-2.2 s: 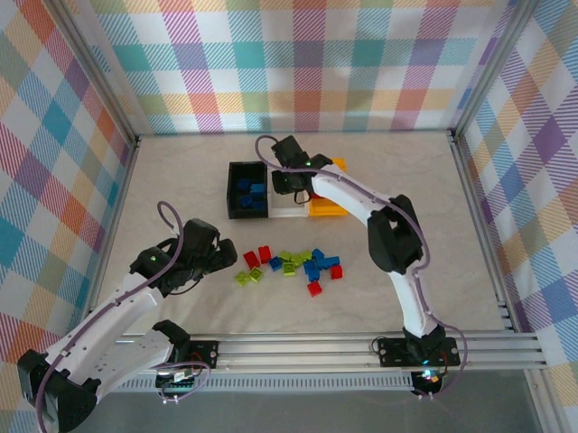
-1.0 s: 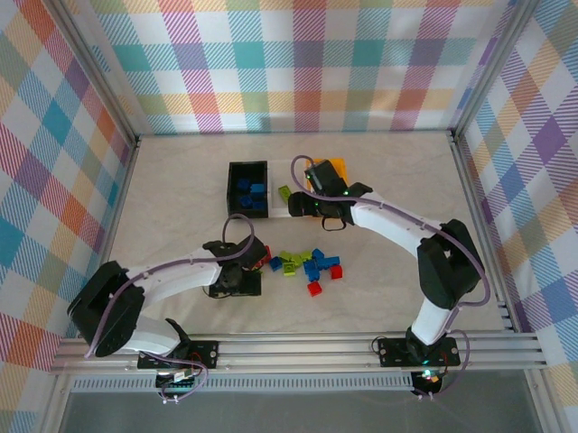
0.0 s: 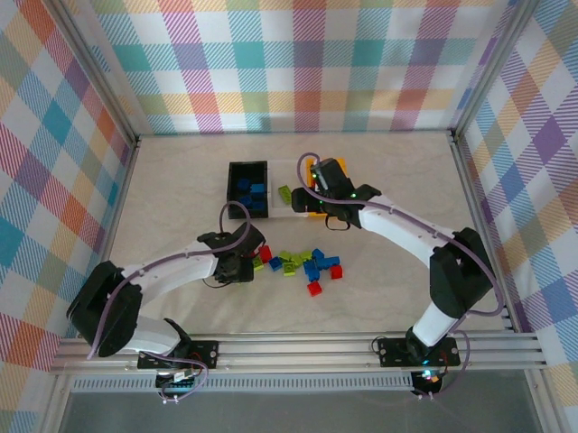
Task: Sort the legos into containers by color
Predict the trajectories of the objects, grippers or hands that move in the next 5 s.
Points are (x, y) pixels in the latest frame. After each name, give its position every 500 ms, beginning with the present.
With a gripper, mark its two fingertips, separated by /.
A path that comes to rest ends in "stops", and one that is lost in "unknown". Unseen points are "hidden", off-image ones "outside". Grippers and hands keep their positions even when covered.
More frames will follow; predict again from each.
red lego: (314, 289) (314, 289) (314, 289) (314, 289) hidden hidden hidden hidden hidden (334, 201) (334, 201)
robot's left gripper: (231, 274)/(244, 273) (265, 205)/(277, 204) (277, 184)/(295, 183) (267, 188)/(300, 184) (229, 248)/(262, 241) (220, 255)/(253, 246) (219, 257)/(252, 249) (217, 260)/(250, 252) stops
robot's right gripper: (297, 199)/(323, 198) (312, 215)/(338, 214) (315, 224)/(340, 223) (312, 240)/(336, 238) (304, 295)/(324, 285) (310, 294)/(324, 287) (306, 279)/(316, 274) (316, 190)/(326, 190) (313, 186)/(334, 187) (325, 261)/(349, 256) (325, 282)/(347, 277)

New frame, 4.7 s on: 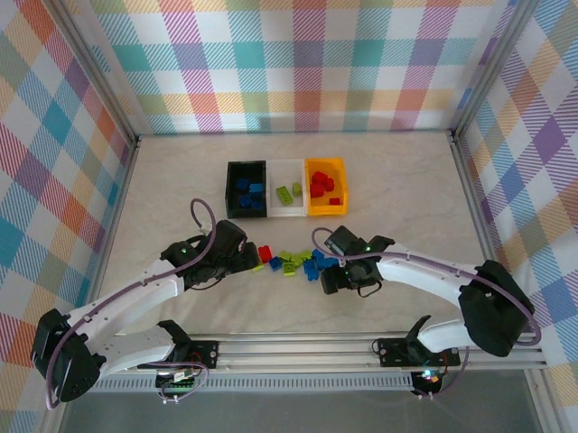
robot's left gripper: (216, 263)/(249, 254) (217, 263)/(249, 255) (217, 264)/(249, 255) (216, 264)/(249, 256) (216, 266)/(248, 258) (231, 253)/(254, 245) (239, 250)/(254, 244) (238, 253)/(246, 250) (289, 191)/(298, 189) (322, 168)/(334, 166) (302, 176)/(334, 170)
robot's right gripper: (330, 285)/(354, 280) (324, 276)/(343, 272) (330, 270)/(340, 267) (321, 195)/(331, 195) (316, 185)/(336, 186) (310, 196)/(331, 195) (318, 205)/(340, 204) (323, 203)/(345, 203) (343, 212)/(366, 215) (347, 220)/(370, 222) (332, 229)/(356, 229)

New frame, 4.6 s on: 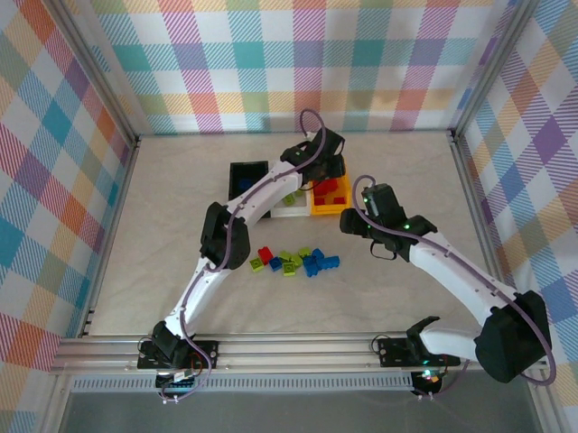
small blue lego: (318, 255) hidden hidden hidden hidden hidden (245, 190) stops
robot's left gripper: (321, 170)/(338, 167) (293, 178)/(325, 172) (231, 241)/(263, 233) (206, 254)/(239, 243) (195, 260)/(228, 248) (193, 268)/(226, 255) (196, 268)/(229, 257) (221, 266)/(249, 258) (244, 271)/(266, 270) (246, 265)/(259, 265) (235, 260)/(259, 259)
robot's right gripper: (346, 219)/(370, 222) (324, 238)/(347, 236) (313, 256)/(328, 252) (315, 256)/(322, 254) (285, 218)/(291, 216) (241, 184)/(247, 182) (234, 177)/(251, 173) (273, 202)/(293, 196) (304, 217)/(327, 213) stops

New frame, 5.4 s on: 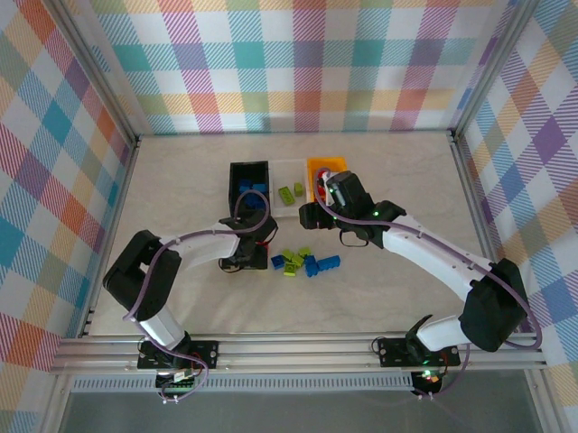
small green lego: hidden (256, 259) hidden hidden hidden hidden (295, 201) (294, 201) (294, 201) (294, 201) hidden
robot's left gripper: (233, 262)/(257, 262) (243, 254)/(255, 254) (245, 239)/(255, 238) (285, 180)/(294, 179) (284, 180)/(310, 178) (265, 196)/(298, 191) (228, 249)/(260, 242) (223, 252)/(256, 244) (222, 253)/(255, 245) (221, 254)/(254, 246) (216, 256)/(249, 248)
robot's right gripper: (304, 213)/(328, 210) (305, 212)/(328, 209) (310, 216)/(333, 213) (319, 223)/(343, 221) (321, 226)/(348, 223) (307, 245)/(328, 241) (298, 248)/(314, 244) (297, 252)/(312, 248) (301, 251)/(315, 248) (302, 252)/(313, 250) (287, 208)/(298, 206)

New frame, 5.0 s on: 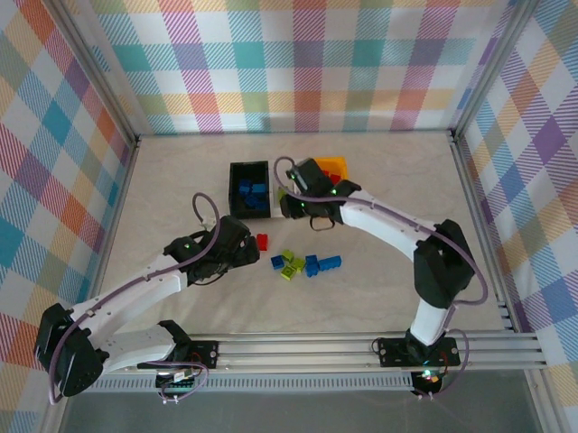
small green lego: hidden hidden hidden (298, 201) (298, 201) hidden hidden hidden (287, 203) stops
small green lego: hidden hidden hidden (288, 202) hidden hidden hidden hidden hidden hidden (275, 201)
red lego: hidden hidden hidden hidden hidden (340, 199) (338, 199) (332, 202) stops
red lego: hidden hidden hidden hidden hidden (321, 200) (319, 200) (312, 203) stops
red lego: hidden hidden hidden hidden hidden (335, 192) (333, 192) (328, 196) stops
red lego: (262, 242) hidden hidden hidden hidden hidden hidden hidden hidden hidden (314, 180)
robot's left gripper: (216, 256)/(249, 248) (217, 260)/(250, 253) (236, 254)/(265, 250) (251, 245)/(271, 246) (258, 243)/(267, 243) (294, 211)/(303, 211) (294, 212)/(304, 212) (315, 194)/(324, 194) (313, 183)/(330, 181) (290, 193)/(323, 191) (222, 248)/(256, 240)
robot's right gripper: (287, 206)/(297, 204) (279, 187)/(297, 186) (290, 190)/(311, 189) (306, 208)/(328, 207) (314, 210)/(337, 209) (365, 196)/(383, 204) (356, 195)/(372, 201) (353, 200)/(371, 206) (357, 206)/(376, 214) (314, 229)/(335, 229) (286, 260)/(301, 255)

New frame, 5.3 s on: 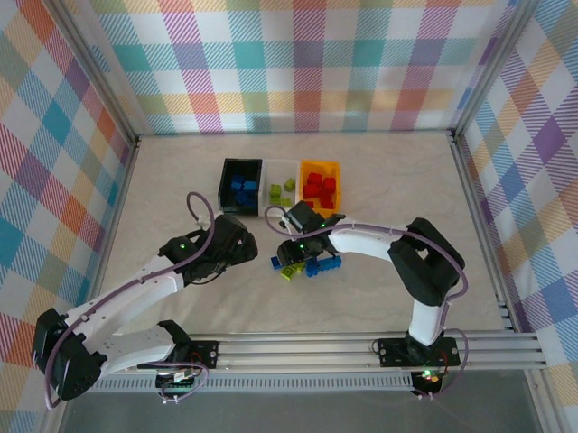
robot's left gripper: (214, 254)/(247, 244) (212, 254)/(245, 244) (214, 255)/(247, 245) (226, 260)/(258, 254) (253, 264)/(276, 263) (266, 261)/(280, 261) (254, 246)/(263, 244) (235, 187)/(243, 184) (231, 186)/(260, 176) (247, 218)/(279, 212) (233, 230)/(265, 223)
robot's right gripper: (283, 259)/(295, 254) (286, 256)/(292, 254) (278, 199)/(284, 198) (274, 182)/(289, 181) (290, 190)/(308, 188) (309, 215)/(328, 213) (311, 216)/(330, 215) (313, 219)/(332, 217) (319, 239)/(342, 237) (324, 270)/(350, 267) (320, 271)/(347, 267)

